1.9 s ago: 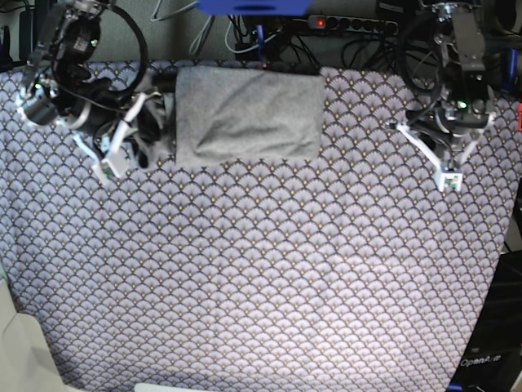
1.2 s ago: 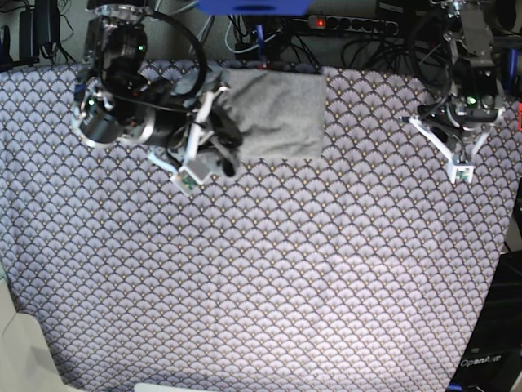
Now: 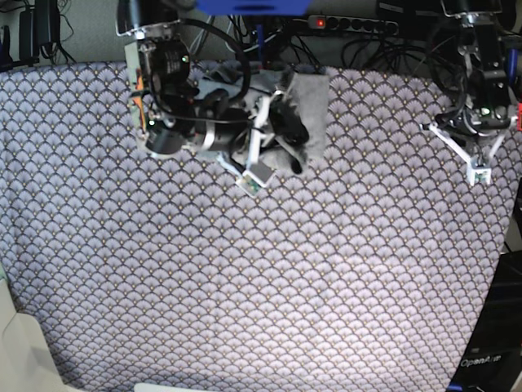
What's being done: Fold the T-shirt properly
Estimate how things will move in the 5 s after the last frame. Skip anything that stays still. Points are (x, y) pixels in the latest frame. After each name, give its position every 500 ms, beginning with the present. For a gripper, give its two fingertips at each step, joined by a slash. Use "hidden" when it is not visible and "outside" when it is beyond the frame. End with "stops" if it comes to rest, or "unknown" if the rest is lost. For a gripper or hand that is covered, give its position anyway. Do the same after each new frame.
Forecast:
robot's left gripper: (453, 139)/(453, 139) (461, 138)/(461, 138) (461, 137)/(461, 137) (460, 134)/(460, 134) (425, 129)/(425, 129) (406, 129)/(406, 129) (443, 123)/(443, 123) (415, 121)/(415, 121) (387, 121)/(387, 121) (359, 111)/(359, 111) (319, 102)/(319, 102)
robot's right gripper: (303, 132)/(301, 135) (303, 137)/(301, 139) (336, 115)/(322, 133) (330, 134)/(320, 156) (221, 153)/(220, 155) (239, 139)/(239, 140) (248, 147)/(244, 156) (154, 183)/(150, 190) (181, 129)/(178, 135) stops

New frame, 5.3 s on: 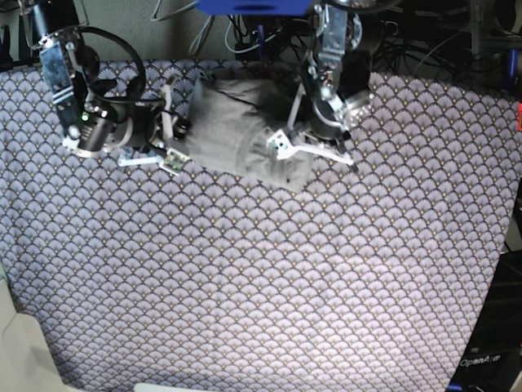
grey T-shirt: (255, 130) (258, 133) (258, 133) (257, 135) (252, 147) (237, 170) (237, 170) (240, 169) (250, 166) (255, 162) (260, 158)
robot's left gripper: (310, 137)/(310, 137) (350, 229)/(350, 229) (359, 141)/(359, 141) (327, 111)/(327, 111) (311, 145)/(311, 145) (287, 224)/(287, 224) (349, 240)/(348, 240) (449, 174)/(449, 174) (483, 138)/(483, 138) (487, 122)/(487, 122) (484, 110)/(484, 110)
robot's right gripper: (186, 126)/(182, 132) (195, 119)/(191, 125) (196, 121)/(192, 127) (195, 122)/(191, 128) (196, 120)/(192, 126) (216, 98)/(213, 104) (200, 91)/(197, 97) (159, 140)/(155, 146) (223, 120)/(219, 126) (248, 105)/(244, 111) (203, 116)/(199, 122)

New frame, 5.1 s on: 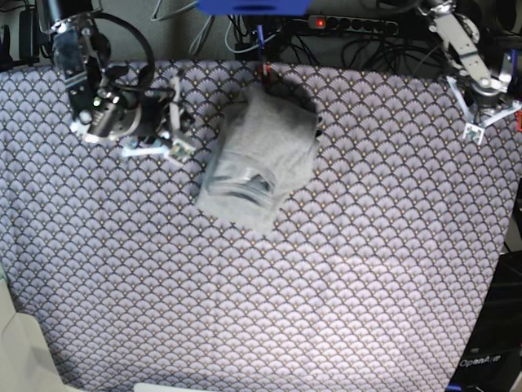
grey T-shirt: (261, 157) (261, 157) (256, 156) (249, 157) stops
robot's left gripper: (483, 110)/(483, 110) (404, 162)/(404, 162) (335, 135)/(335, 135) (290, 140)/(290, 140) (348, 155)/(348, 155) (478, 118)/(478, 118) (427, 45)/(427, 45) (387, 0)/(387, 0) outside outside (348, 14)/(348, 14)
robot's right gripper: (197, 115)/(194, 120) (148, 132)/(144, 137) (138, 133)/(133, 138) (139, 131)/(134, 136) (134, 131)/(131, 135) (91, 89)/(89, 90) (75, 20)/(74, 21) outside outside outside outside

